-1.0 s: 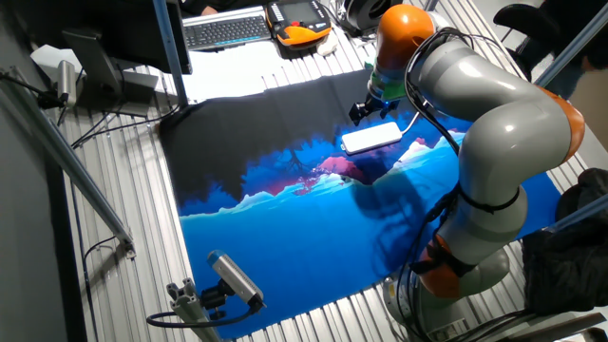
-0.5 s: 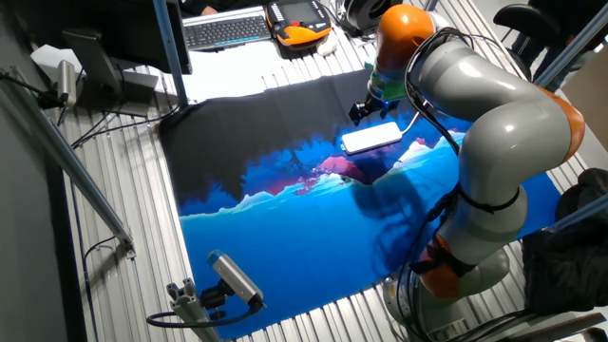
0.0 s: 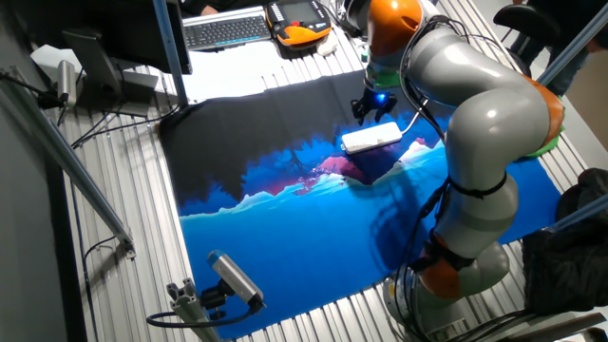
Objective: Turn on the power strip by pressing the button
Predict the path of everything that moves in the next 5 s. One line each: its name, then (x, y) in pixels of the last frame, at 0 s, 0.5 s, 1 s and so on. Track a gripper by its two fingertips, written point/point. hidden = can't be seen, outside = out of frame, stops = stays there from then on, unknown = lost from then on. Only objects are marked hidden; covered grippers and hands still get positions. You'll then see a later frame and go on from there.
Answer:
gripper: (360, 122)/(376, 120) (366, 122)/(370, 121) (368, 122)/(368, 122) (368, 121)/(368, 121) (367, 122)/(367, 122) (367, 122)/(367, 122) (363, 119)/(365, 120) (348, 115)/(357, 121) (343, 114)/(353, 123) (339, 115)/(351, 125) (339, 116)/(352, 128)

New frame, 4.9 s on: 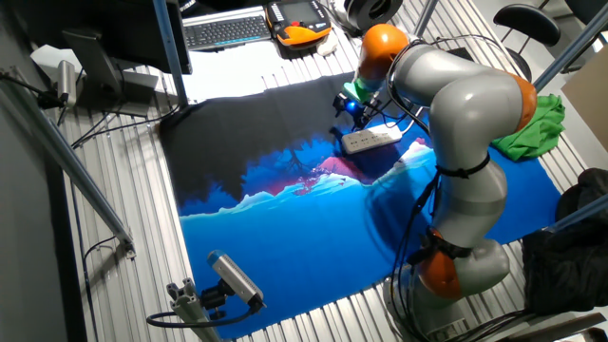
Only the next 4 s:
gripper: (339, 115)/(352, 128) (338, 118)/(351, 130) (337, 120)/(350, 132) (337, 122)/(351, 134) (337, 123)/(350, 135) (336, 124)/(350, 136) (338, 119)/(352, 131) (346, 120)/(355, 126) (360, 121)/(361, 121)

